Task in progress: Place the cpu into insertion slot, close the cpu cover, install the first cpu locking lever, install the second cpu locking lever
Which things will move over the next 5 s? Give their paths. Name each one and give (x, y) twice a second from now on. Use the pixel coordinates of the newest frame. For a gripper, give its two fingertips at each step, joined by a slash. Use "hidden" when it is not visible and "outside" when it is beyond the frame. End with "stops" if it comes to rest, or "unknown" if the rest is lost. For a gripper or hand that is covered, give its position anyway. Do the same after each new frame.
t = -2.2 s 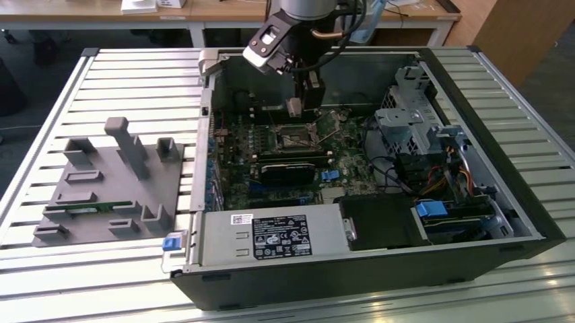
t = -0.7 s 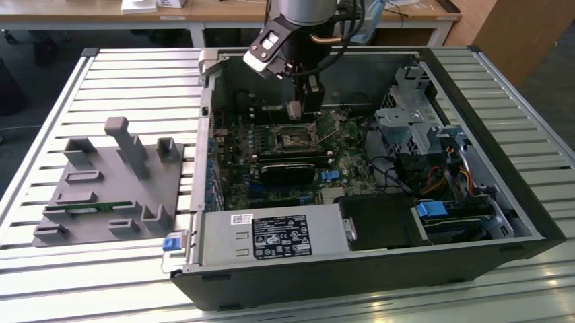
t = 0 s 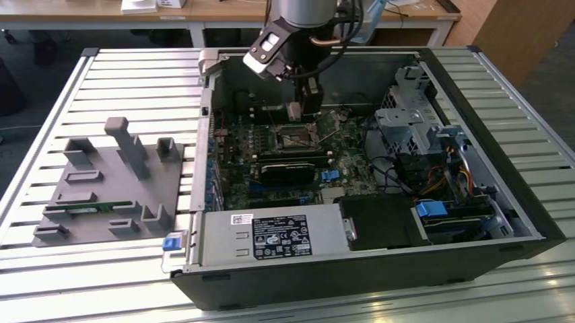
square silver CPU: (299, 110) (299, 113) (298, 115) (298, 118) (298, 121) (298, 123) (298, 124) (297, 126) (297, 128) stops
gripper: (305, 128)/(301, 111) (305, 131)/(301, 113) (305, 132)/(300, 115) (304, 135)/(300, 118) (304, 137)/(300, 120) (303, 140)/(299, 123) (303, 140)/(299, 123) (303, 142)/(299, 125) (302, 144)/(298, 127) stops

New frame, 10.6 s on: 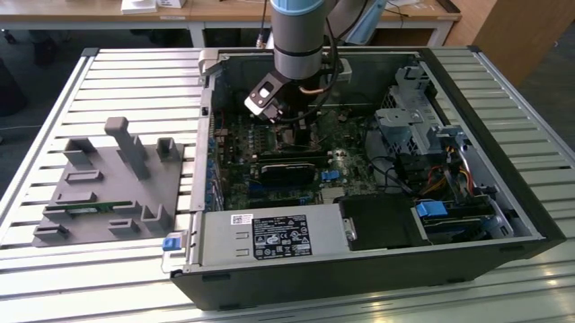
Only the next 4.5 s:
gripper: (299, 154)/(295, 135) (298, 153)/(295, 135) (298, 152)/(295, 134) (298, 152)/(295, 134) (298, 151)/(295, 133) (299, 149)/(295, 130) (298, 147)/(295, 131) (297, 145)/(296, 135) (297, 142)/(296, 139) (297, 140)/(296, 139)

